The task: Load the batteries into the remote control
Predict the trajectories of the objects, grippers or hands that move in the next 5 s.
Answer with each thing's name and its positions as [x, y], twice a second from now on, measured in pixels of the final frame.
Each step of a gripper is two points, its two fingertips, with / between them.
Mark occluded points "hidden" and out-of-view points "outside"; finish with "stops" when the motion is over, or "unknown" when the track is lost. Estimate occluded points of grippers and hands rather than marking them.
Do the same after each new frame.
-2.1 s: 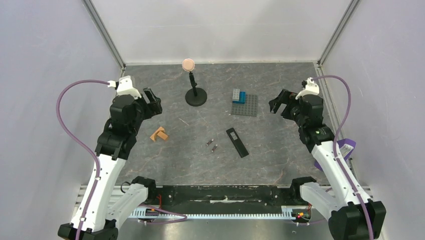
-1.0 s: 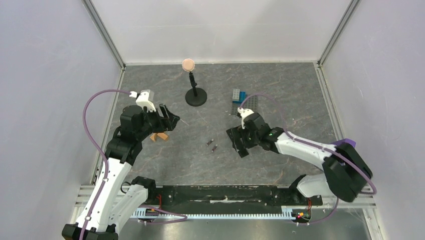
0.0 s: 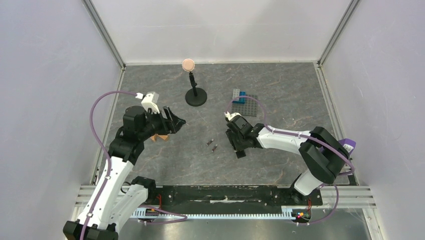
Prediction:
black remote control: [236, 143] [219, 135] [206, 140] [204, 141] [201, 131] [199, 126] [196, 122] [196, 121] [198, 122] stops
black battery cover: [239, 151] [223, 144] [211, 150] [209, 151] [208, 141] [207, 136] [205, 131] [205, 129] [207, 129] stops
robot's left gripper: [173, 122]/[185, 121] [192, 135]/[199, 131] [198, 134]/[204, 132] [202, 134]/[203, 133] [200, 124]/[201, 123] [195, 117]/[196, 116] [191, 112]/[192, 111] [191, 111]/[191, 109] [190, 111]/[190, 110] [193, 115]/[193, 114] [192, 114]/[192, 113]
robot's right gripper: [234, 148]/[241, 145] [218, 141]/[223, 138] [205, 147]/[210, 143] [203, 148]/[208, 144] [198, 144]/[208, 136] [202, 122]/[209, 123] [201, 122]/[204, 128] [200, 123]/[201, 126] [203, 127]/[203, 129] [208, 131]/[207, 132] [208, 131]/[208, 134]

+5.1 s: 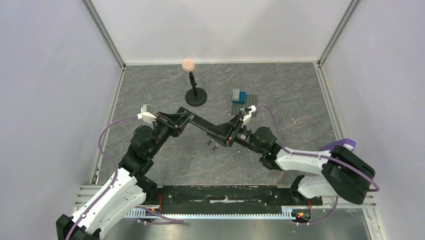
robot's left gripper: [191, 114]/[191, 112] [195, 113]/[195, 112] [196, 118]/[196, 117] [196, 118]/[196, 117] [197, 118]/[198, 117] [195, 118]/[195, 117] [190, 112]/[190, 111] [186, 105]/[187, 104] [190, 109]/[190, 108] [189, 113]/[190, 111] [188, 112]/[189, 111]
robot's right gripper: [207, 129]/[207, 133] [200, 122]/[200, 126] [207, 131]/[206, 133] [208, 132]/[208, 133] [209, 133]/[209, 134] [210, 133]/[209, 133] [209, 130]/[208, 133] [206, 128]/[207, 135] [199, 118]/[202, 124] [202, 124]/[203, 127] [203, 125]/[205, 129]

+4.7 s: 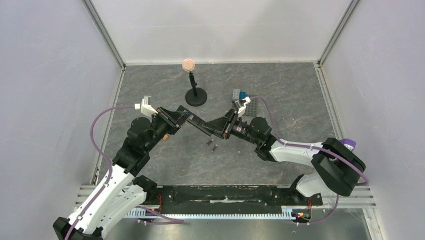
black remote control: [195, 121] [195, 120] [194, 119] [193, 119] [192, 118] [188, 120] [189, 124] [196, 129] [197, 131] [186, 127] [179, 127]
black battery cover: [205, 128] [204, 128] [203, 127] [202, 127] [202, 126] [205, 123] [221, 130] [232, 140] [234, 143] hidden hidden
robot's left gripper: [189, 113]/[190, 112] [188, 113]/[189, 112] [187, 112]/[188, 111] [187, 112]/[188, 111] [185, 111]/[186, 110] [184, 113]/[185, 112] [182, 118]/[183, 117] [194, 121]/[196, 121] [201, 127]/[203, 128] [181, 118]/[183, 118] [176, 122]/[178, 122]
robot's right gripper: [204, 125]/[204, 127] [204, 127]/[206, 132] [205, 130]/[207, 134] [205, 130]/[206, 133] [206, 132]/[207, 133] [209, 125]/[209, 126] [224, 132]/[225, 133] [237, 145]/[238, 146] [234, 144]/[243, 149] [220, 136]/[229, 137] [214, 142]/[223, 143]

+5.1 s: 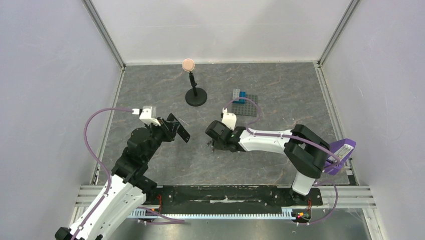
black remote control: [179, 128] [178, 129] [177, 129] [177, 129] [179, 130] [194, 132] [205, 125] [209, 122] stops
robot's left gripper: [176, 122]/[178, 122] [176, 123]/[178, 123] [175, 123]/[177, 123] [174, 123]/[176, 123] [176, 124]/[177, 124] [193, 126]/[195, 126] [205, 113]/[206, 113] stops
robot's right gripper: [215, 143]/[223, 144] [214, 144]/[220, 145] [213, 145]/[218, 145] [214, 146]/[217, 147] [217, 146]/[217, 146] [217, 124]/[218, 124] [213, 120]/[214, 120] [212, 124]/[212, 123] [213, 125]/[213, 124] [213, 127]/[213, 126] [213, 130]/[213, 130]

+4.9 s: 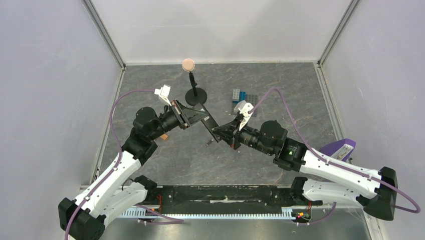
robot's left gripper: [207, 113]/[208, 112] [206, 113]/[207, 112] [206, 112]/[207, 112] [206, 112]/[207, 111] [205, 107]/[205, 106] [203, 102]/[203, 102] [203, 103]/[203, 103] [202, 104]/[202, 103] stops
robot's right gripper: [213, 130]/[213, 130] [211, 130]/[212, 128] [210, 130]/[214, 126] [207, 130]/[219, 117] [217, 117]/[233, 116] [217, 114]/[227, 119] [209, 116]/[216, 121] [209, 114]/[214, 119] [207, 118]/[210, 121] [208, 120]/[210, 121] [211, 117]/[213, 121]

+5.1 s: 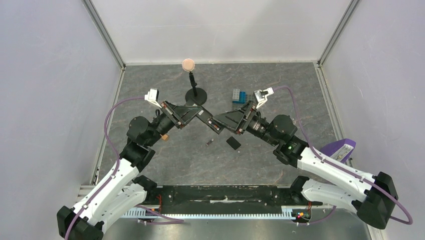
black remote control: [208, 119] [203, 121] [186, 127] [175, 126] [174, 126] [175, 126] [175, 125] [175, 125] [174, 125] [174, 126] [199, 128]
small battery: [214, 125] [210, 131] [193, 136] [182, 135] [181, 135] [182, 135] [181, 134] [181, 134] [180, 134] [182, 134] [206, 137]
robot's left gripper: [201, 107]/[201, 107] [198, 112]/[199, 112] [176, 121]/[178, 121] [171, 118]/[173, 118] [171, 119]/[173, 118] [172, 118]/[174, 118] [172, 118]/[174, 117] [171, 118]/[173, 117] [170, 118]/[172, 117] [170, 119]/[172, 118] [198, 120]/[199, 119]
robot's right gripper: [214, 116]/[216, 119] [216, 123]/[221, 124] [215, 134]/[227, 130] [215, 147]/[218, 132] [212, 147]/[211, 134] [211, 141]/[210, 136] [210, 143]/[209, 136] [208, 141]/[208, 139] [206, 139]/[206, 139] [217, 129]/[218, 129] [231, 128]/[231, 128]

